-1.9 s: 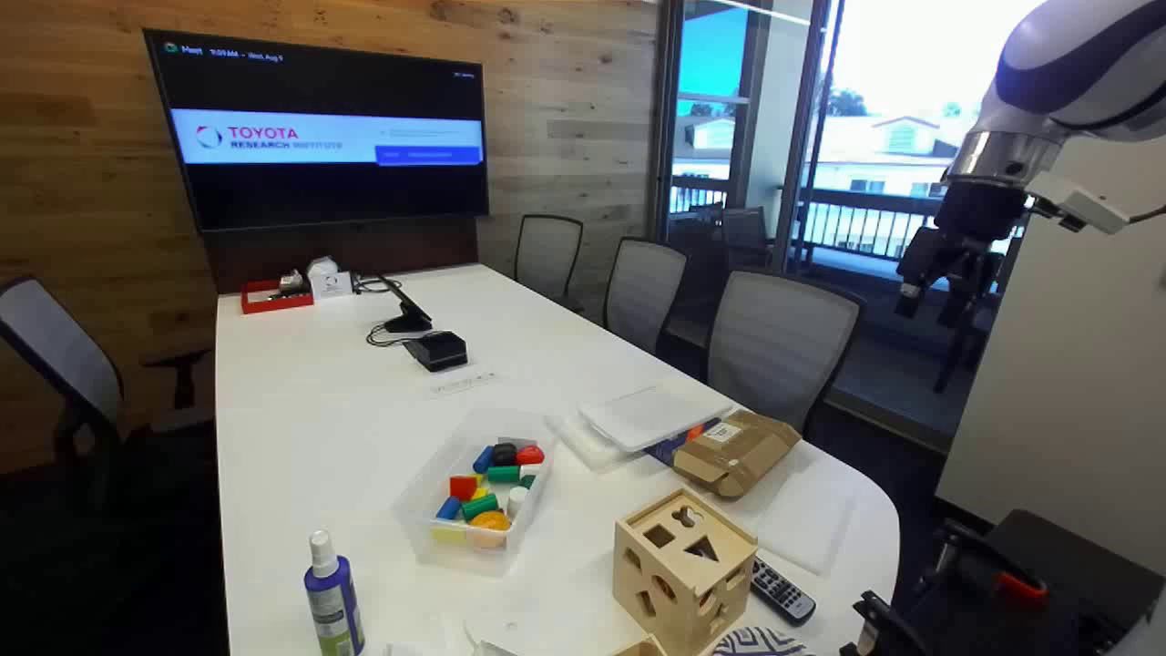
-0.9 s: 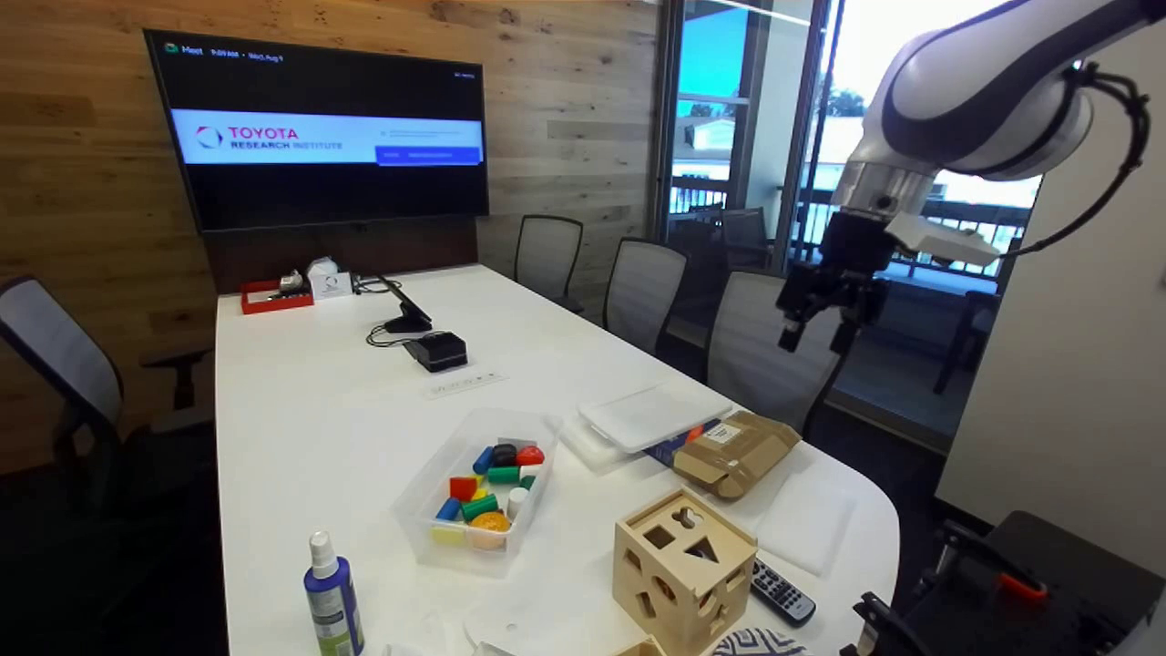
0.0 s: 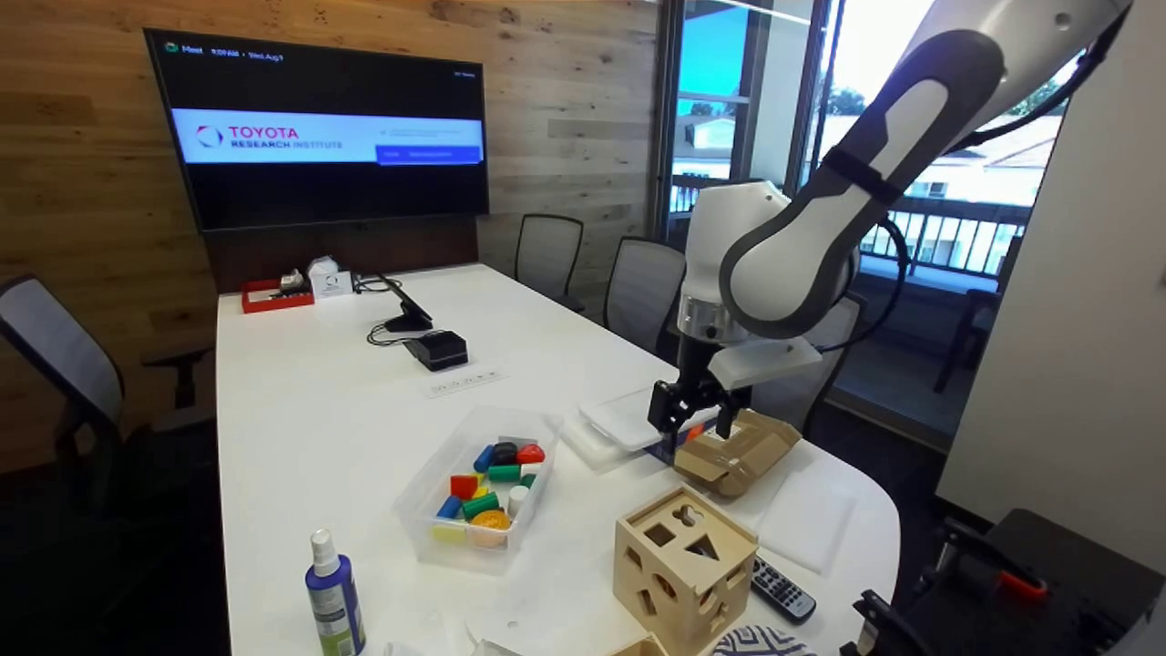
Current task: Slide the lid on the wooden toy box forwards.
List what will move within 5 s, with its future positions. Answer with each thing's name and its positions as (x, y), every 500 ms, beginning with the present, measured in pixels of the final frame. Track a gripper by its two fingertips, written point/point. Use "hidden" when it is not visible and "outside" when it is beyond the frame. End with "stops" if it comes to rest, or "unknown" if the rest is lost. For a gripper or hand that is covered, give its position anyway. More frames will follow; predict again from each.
wooden lid with shape holes: (687, 536) (687, 536) (687, 536) (688, 532) (685, 525) (683, 523) (686, 523) (683, 529) (681, 536) (688, 548) (694, 562)
gripper: (719, 434)/(670, 449) (692, 483)/(645, 498) (688, 519)/(639, 535) (687, 510)/(636, 527) (685, 500)/(635, 513) (688, 495)/(638, 502) (695, 502)/(644, 508) (694, 506)/(644, 513) (691, 522)/(638, 530) (696, 528)/(642, 537) (703, 542)/(646, 552)

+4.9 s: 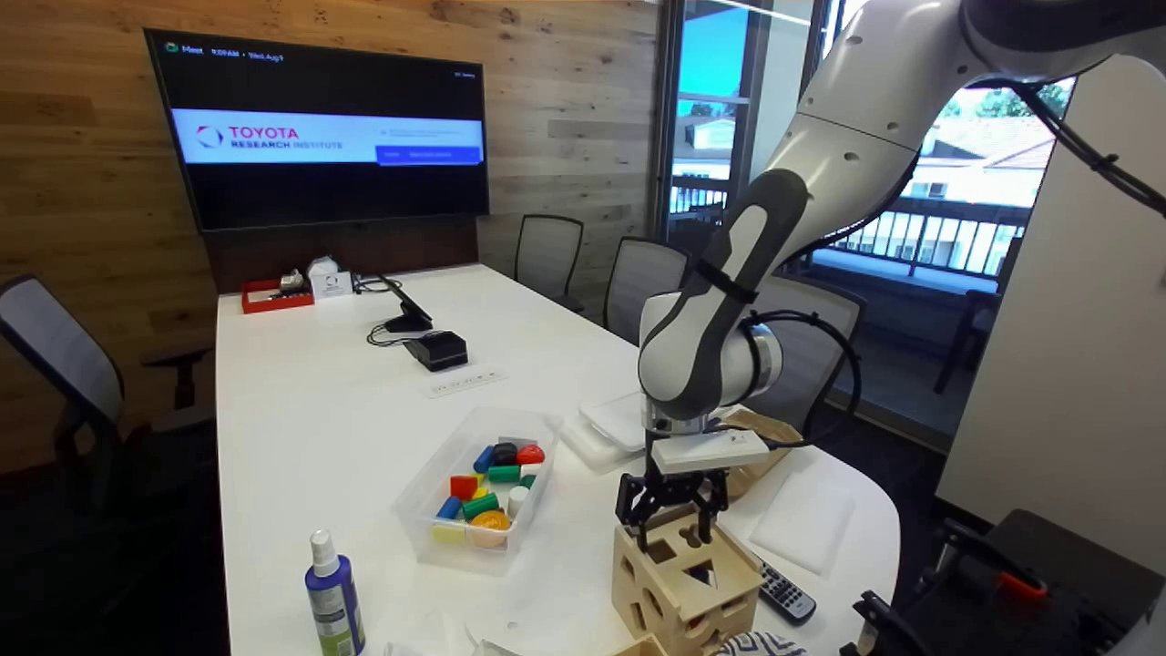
wooden shape sorter box: (685, 589) (689, 599) (693, 610) (693, 624) (690, 641) (689, 653) stops
wooden lid with shape holes: (692, 559) (698, 569) (703, 579) (704, 594) (701, 613) (700, 629) (703, 640) (709, 651) (715, 654) (713, 646) (705, 628)
gripper: (701, 538)/(644, 548) (707, 551)/(649, 560) (714, 562)/(655, 569) (713, 574)/(652, 580) (711, 599)/(647, 604) (712, 617)/(646, 619) (714, 626)/(646, 625) (720, 635)/(652, 635) (729, 645)/(662, 647) (732, 633)/(662, 632) (717, 609)/(648, 612)

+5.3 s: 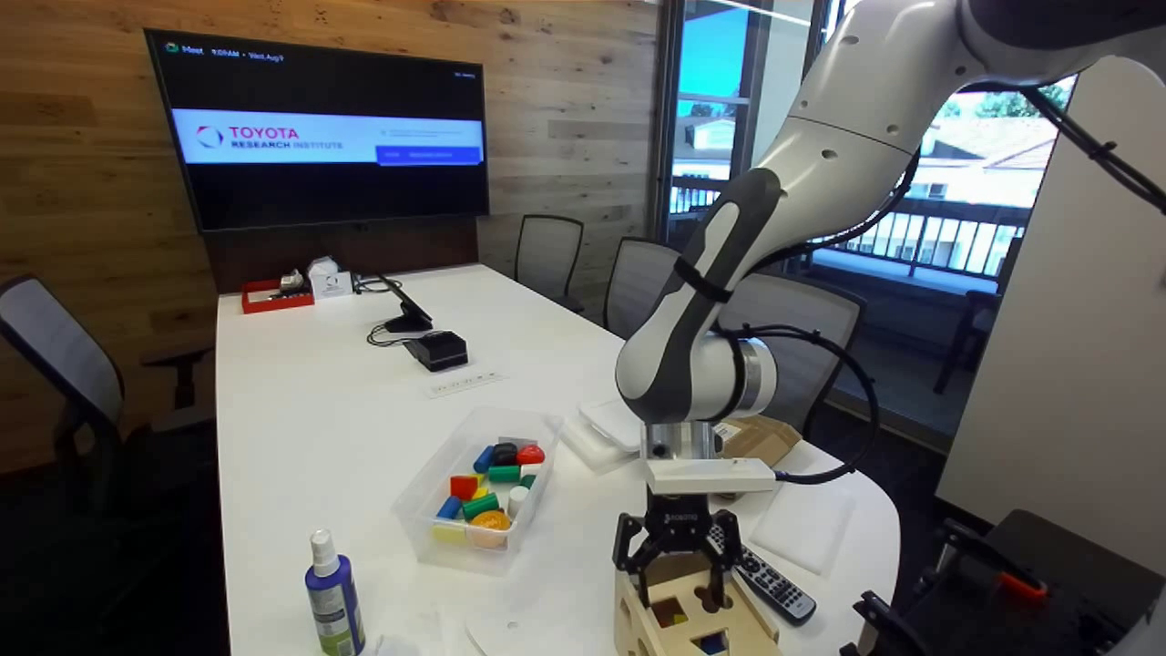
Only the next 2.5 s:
wooden shape sorter box: (694, 647) (677, 619) (670, 610) (667, 612) stops
wooden lid with shape holes: (703, 621) (685, 599) (681, 590) (677, 596) (674, 601) (670, 605)
gripper: (714, 601)/(646, 606) (694, 576)/(631, 580) (688, 567)/(627, 573) (683, 579)/(620, 587) (686, 559)/(624, 569) (689, 511)/(631, 525)

